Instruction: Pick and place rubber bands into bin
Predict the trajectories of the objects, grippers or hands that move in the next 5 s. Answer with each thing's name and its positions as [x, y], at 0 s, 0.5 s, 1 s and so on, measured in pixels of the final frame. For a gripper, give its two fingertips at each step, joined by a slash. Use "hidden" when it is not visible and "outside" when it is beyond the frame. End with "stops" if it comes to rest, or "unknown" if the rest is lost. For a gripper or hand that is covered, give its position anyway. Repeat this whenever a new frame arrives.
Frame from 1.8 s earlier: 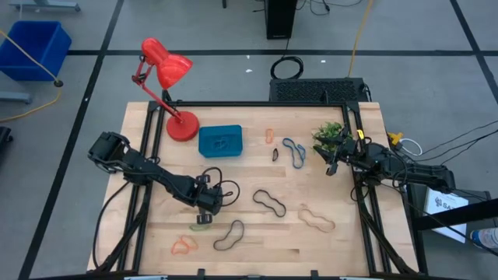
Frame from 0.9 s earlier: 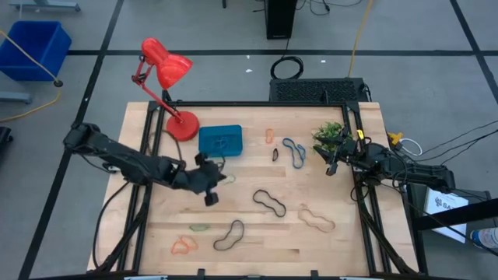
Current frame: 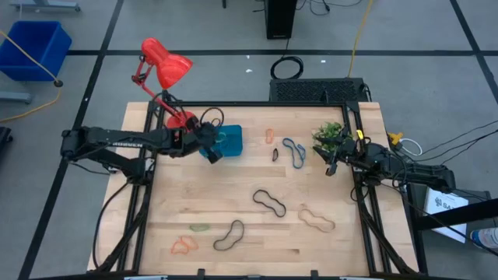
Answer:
robot's left gripper: [218, 134]/[218, 134] [217, 137]/[217, 137] [219, 140]/[219, 141] [219, 140]/[220, 142] [219, 140]/[220, 141] [223, 146]/[224, 148] [230, 167]/[230, 170] [229, 177]/[229, 180] [228, 177]/[228, 187] [218, 168]/[218, 179] [202, 158]/[202, 168]
robot's right gripper: [313, 147]/[316, 139] [313, 147]/[316, 140] [313, 147]/[316, 140] [313, 147]/[316, 140] [313, 147]/[316, 140] [313, 147]/[316, 140] [313, 147]/[316, 140] [313, 147]/[316, 140] [313, 147]/[316, 140] [319, 145]/[320, 136] [292, 135]/[295, 126]

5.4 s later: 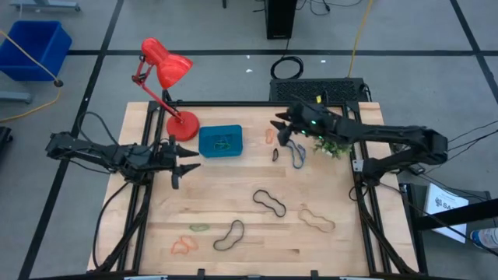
small orange rubber band: [269, 136] hidden [269, 136] [269, 136] [269, 136] [269, 136] hidden hidden hidden [251, 158] [248, 172]
robot's left gripper: [200, 154]/[201, 164] [200, 154]/[201, 164] [200, 154]/[201, 165] [200, 154]/[201, 165] [200, 155]/[201, 165] [200, 155]/[201, 165] [200, 155]/[201, 165] [200, 155]/[201, 165] [200, 155]/[201, 165] [208, 159]/[209, 169] [231, 166]/[232, 175]
robot's right gripper: [271, 120]/[276, 115] [268, 130]/[274, 127] [268, 137]/[274, 134] [268, 136]/[273, 134] [268, 135]/[271, 134] [268, 136]/[272, 134] [266, 138]/[270, 136] [267, 137]/[269, 136] [262, 140]/[262, 140] [249, 157]/[249, 157] [248, 175]/[248, 175]

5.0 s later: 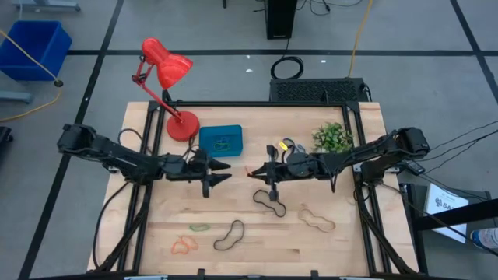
small orange rubber band: [248, 172] [249, 174] [249, 175] [249, 176] [246, 172] [236, 156] [226, 144] [219, 142] [218, 143] hidden hidden
robot's left gripper: [231, 166]/[232, 175] [247, 173]/[247, 182] [253, 177]/[253, 186] [253, 176]/[253, 177] [253, 176]/[253, 177] [247, 165]/[247, 165] [223, 137]/[223, 137] [219, 141]/[219, 141] stops
robot's right gripper: [248, 175]/[248, 175] [248, 177]/[248, 177] [250, 177]/[250, 177] [251, 177]/[251, 177] [251, 178]/[251, 176] [258, 184]/[258, 175] [261, 182]/[261, 174] [259, 178]/[259, 171] stops

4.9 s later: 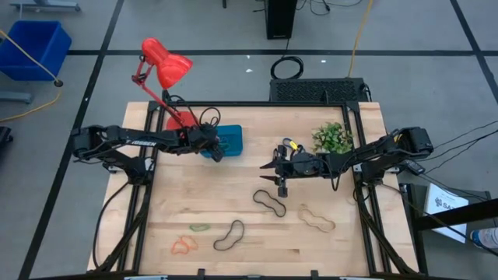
robot's left gripper: [217, 141]/[219, 142] [216, 139]/[221, 145] [224, 144]/[227, 152] [225, 158]/[226, 167] [212, 159]/[212, 169] [209, 162]/[209, 171] stops
robot's right gripper: [260, 175]/[260, 168] [261, 176]/[262, 169] [277, 169]/[279, 162] [289, 169]/[291, 163] [282, 166]/[284, 160] [271, 160]/[272, 153] [273, 149]/[276, 144] [275, 152]/[279, 147] stops

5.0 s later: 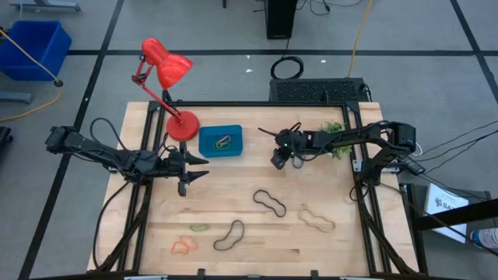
robot's left gripper: [209, 162]/[209, 172] [209, 162]/[209, 172] [209, 163]/[209, 172] [209, 163]/[209, 172] [209, 163]/[209, 172] [209, 163]/[209, 172] [209, 163]/[209, 172] [209, 163]/[209, 172] [210, 165]/[210, 174] [229, 171]/[229, 181] [244, 167]/[245, 175]
robot's right gripper: [275, 153]/[278, 149] [274, 152]/[277, 149] [275, 152]/[277, 149] [273, 153]/[278, 148] [273, 153]/[278, 148] [274, 154]/[279, 150] [274, 155]/[279, 151] [274, 154]/[276, 152] [253, 157]/[253, 157] [245, 165]/[245, 165] [245, 168]/[245, 168]

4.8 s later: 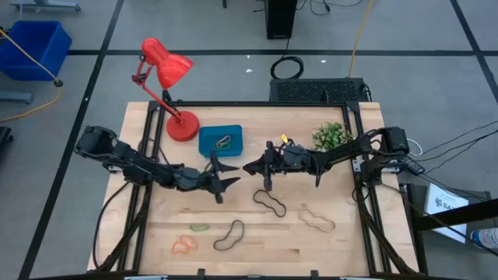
robot's left gripper: [240, 168]/[241, 177] [247, 167]/[248, 175] [246, 168]/[247, 176] [245, 165]/[246, 173] [245, 165]/[246, 173] [243, 162]/[244, 170] [245, 168]/[245, 170] [246, 169]/[246, 169] [244, 167]/[244, 168] [246, 174]/[246, 175] [246, 180]/[246, 182]

